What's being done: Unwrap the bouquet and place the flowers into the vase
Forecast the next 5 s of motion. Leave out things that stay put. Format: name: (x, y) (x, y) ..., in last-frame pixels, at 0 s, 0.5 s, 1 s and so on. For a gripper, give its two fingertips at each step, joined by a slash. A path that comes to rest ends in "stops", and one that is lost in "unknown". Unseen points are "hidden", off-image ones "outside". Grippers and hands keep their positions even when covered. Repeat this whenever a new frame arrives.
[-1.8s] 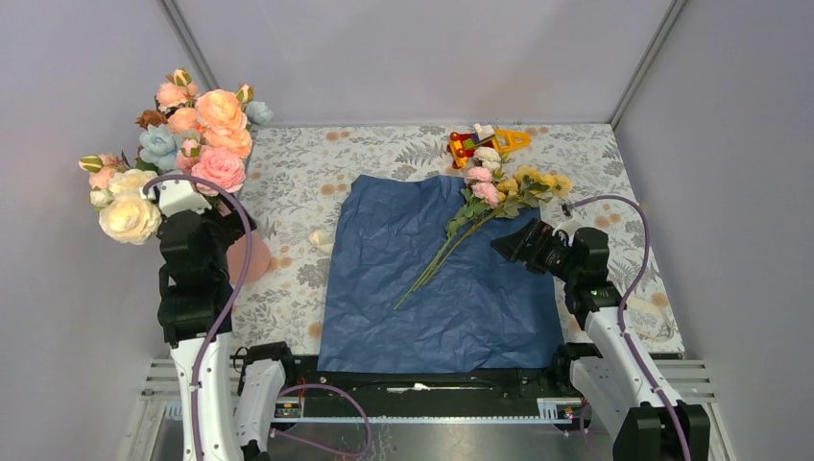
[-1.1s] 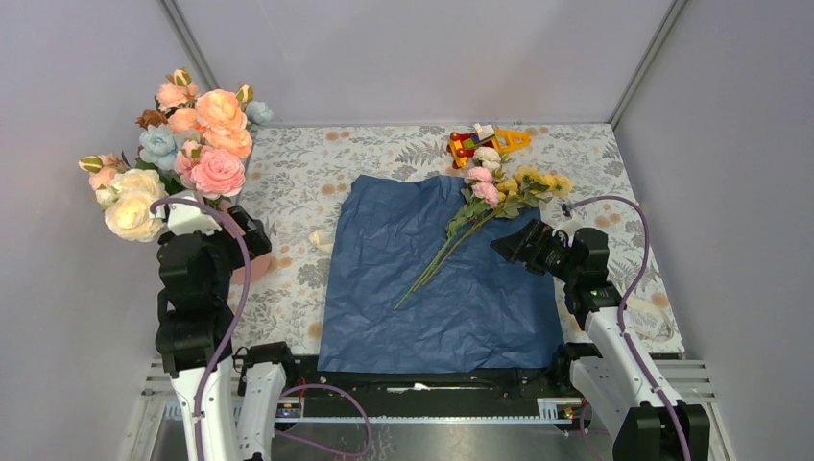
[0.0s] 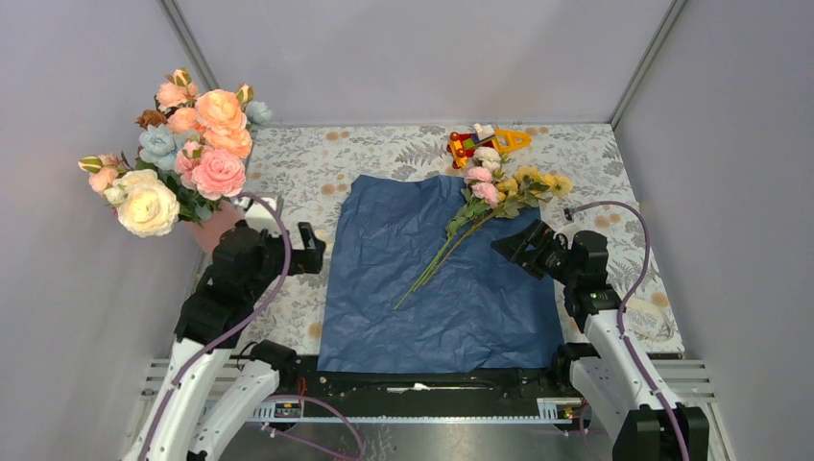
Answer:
pink rose stem: (468, 210) (468, 210) (467, 210) (466, 208) (464, 207) (465, 207) (470, 207) (465, 209) (439, 215) (413, 220) (402, 219)
robot's left gripper: (285, 241)/(324, 243) (315, 233)/(352, 239) (316, 236)/(352, 242) (316, 235)/(352, 242) (316, 236)/(353, 242) (316, 237)/(352, 243) (316, 237)/(352, 243) (322, 237)/(356, 245) (385, 243)/(411, 261) (401, 220)/(417, 233) (412, 227)/(423, 233)
robot's right gripper: (493, 243)/(510, 254) (480, 251)/(496, 263) (468, 225)/(483, 235) (457, 214)/(468, 221) (458, 220)/(468, 226) (456, 218)/(463, 222) (465, 217)/(465, 217) (475, 215)/(475, 215) (446, 220)/(446, 220) (420, 252)/(420, 252) (412, 248)/(412, 248)

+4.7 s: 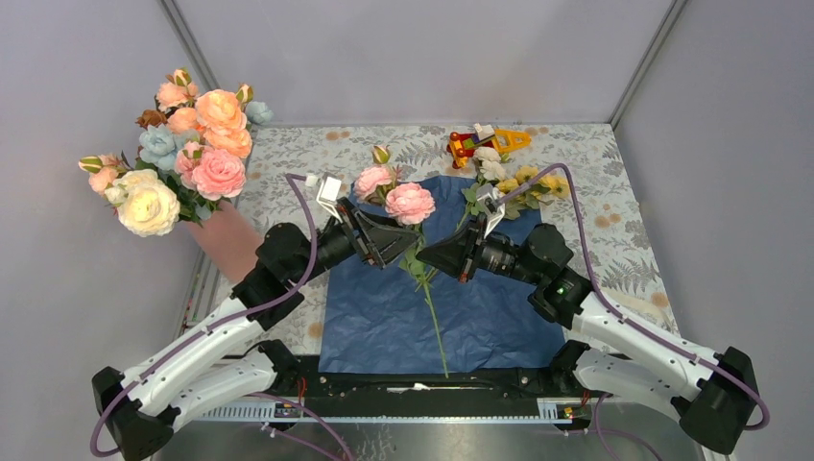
pink rose stem: (406, 222) (400, 218) (398, 218) (399, 216) (373, 199) (299, 179) (215, 160) (148, 146) (132, 143) (132, 142) (125, 132)
robot's left gripper: (405, 222)/(420, 233) (413, 229)/(425, 235) (415, 232)/(419, 233) (416, 231)/(417, 231) (399, 218)/(400, 219) (316, 187)/(318, 188) (241, 162)/(244, 163) (186, 137)/(189, 137) (155, 137)/(158, 137) (177, 140)/(180, 140) (166, 123)/(169, 123)
robot's right gripper: (417, 253)/(417, 253) (411, 248)/(411, 248) (408, 249)/(408, 249) (409, 250)/(411, 247) (412, 252)/(439, 229) (447, 221)/(478, 212) (460, 222)/(488, 221) stops

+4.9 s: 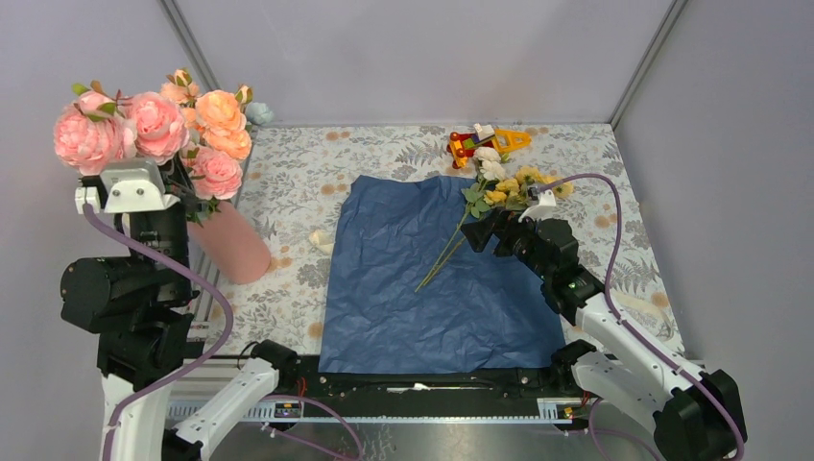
pink rose stem: (125, 136) (132, 128) (160, 145) (164, 164) (150, 173) (139, 177) (149, 159) (152, 147) (141, 151) (145, 156) (156, 163)
robot's left gripper: (169, 132)/(172, 132) (168, 122)/(171, 121) (190, 147)/(192, 147) (190, 166)/(192, 166) (186, 173)/(188, 173) (167, 175)/(169, 174) (192, 159)/(194, 159) (188, 153)/(190, 153) (170, 156)/(172, 156) (181, 169)/(182, 168) (180, 179)/(191, 175)

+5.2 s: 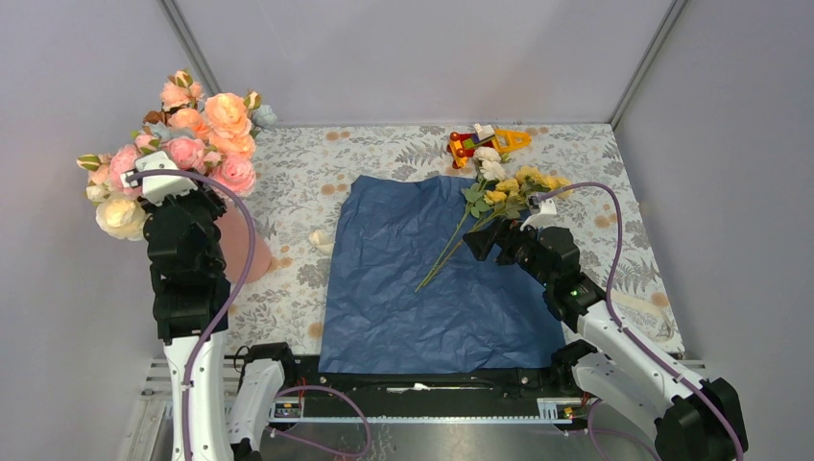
pink rose stem: (160, 166) (166, 168) (172, 171) (174, 176) stops
yellow rose stem: (514, 201) (514, 201) (514, 201) (514, 201) (514, 201) (514, 201) (514, 201) (514, 201) (518, 199) (517, 181) (496, 169)
robot's left gripper: (180, 183)/(198, 175) (189, 205)/(230, 192) (200, 212)/(249, 201) (220, 210)/(269, 208) (254, 218)/(299, 222) (295, 233)/(332, 240) (301, 235)/(337, 240) (301, 236)/(337, 241) (301, 236)/(337, 241) (323, 237)/(355, 249) (382, 233)/(402, 249)
robot's right gripper: (465, 235)/(491, 235) (465, 236)/(491, 235) (466, 236)/(491, 235) (464, 237)/(490, 236) (467, 235)/(491, 237) (466, 228)/(487, 238) (477, 217)/(492, 231) (485, 213)/(493, 221) (496, 216)/(496, 216) (505, 203)/(506, 203) (466, 214)/(467, 214)

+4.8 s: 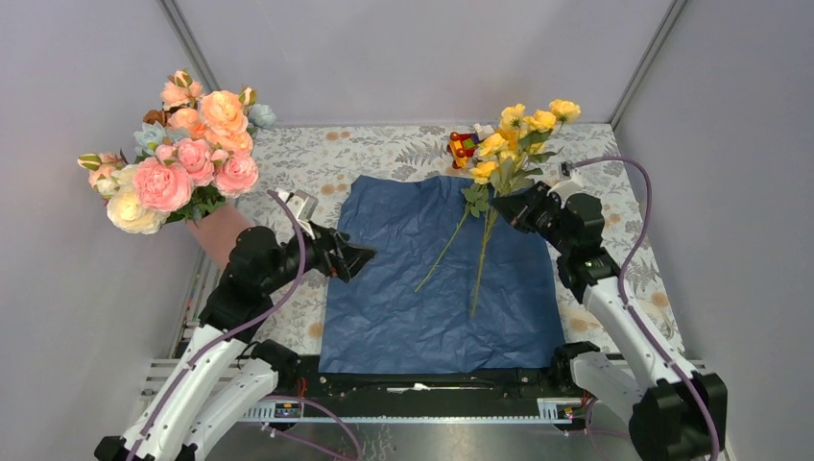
yellow rose stem: (511, 166) (481, 173) (451, 181) (421, 188) (407, 193) (399, 197) (397, 194) (392, 166) (289, 104) (211, 95) (185, 85)
robot's left gripper: (351, 236)/(376, 249) (408, 233)/(425, 245) (402, 237)/(429, 243) (391, 238)/(417, 242) (403, 235)/(430, 240) (414, 235)/(426, 236) (417, 234)/(418, 234) (390, 209)/(392, 210) (292, 149)/(294, 150) (235, 142)/(237, 143) (212, 123)/(214, 123)
robot's right gripper: (493, 200)/(494, 200) (436, 235)/(436, 235) (413, 252)/(414, 251) (417, 245)/(417, 245) (409, 253)/(409, 252) (405, 260)/(406, 259) (406, 261)/(416, 251) (434, 251)/(463, 234) (477, 227)/(510, 222) (485, 228)/(516, 227) (492, 226)/(524, 226)

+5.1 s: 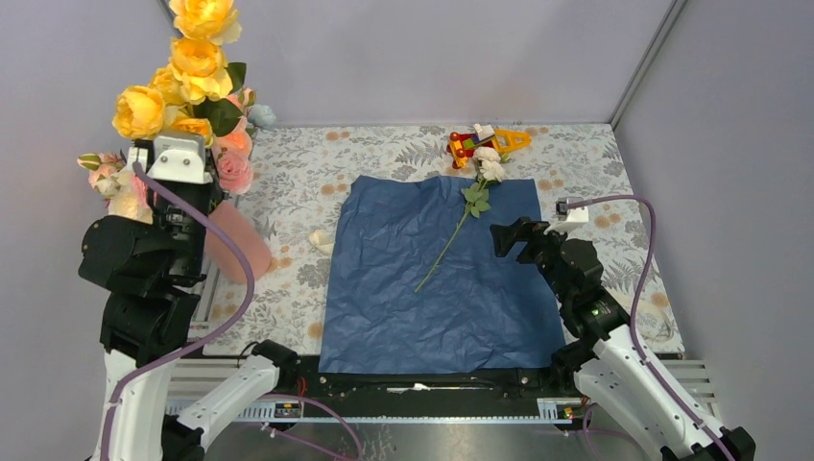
pink rose stem: (165, 181) (161, 183) (156, 184) (149, 186) (141, 189) (133, 192) (129, 194) (131, 193) (138, 191) stops
yellow rose stem: (183, 84) (188, 96) (193, 107) (183, 119) (172, 133) (164, 149) (162, 158) (174, 163) (196, 164) (209, 173) (209, 174)
robot's left gripper: (205, 122)/(208, 122) (214, 133)/(217, 133) (211, 145)/(213, 145) (195, 155)/(197, 154) (191, 170)/(193, 169) (189, 177)/(191, 176) (188, 184)/(194, 182) (186, 191)/(209, 185) (178, 196)/(223, 189) (177, 207)/(236, 203) (189, 221)/(246, 220)

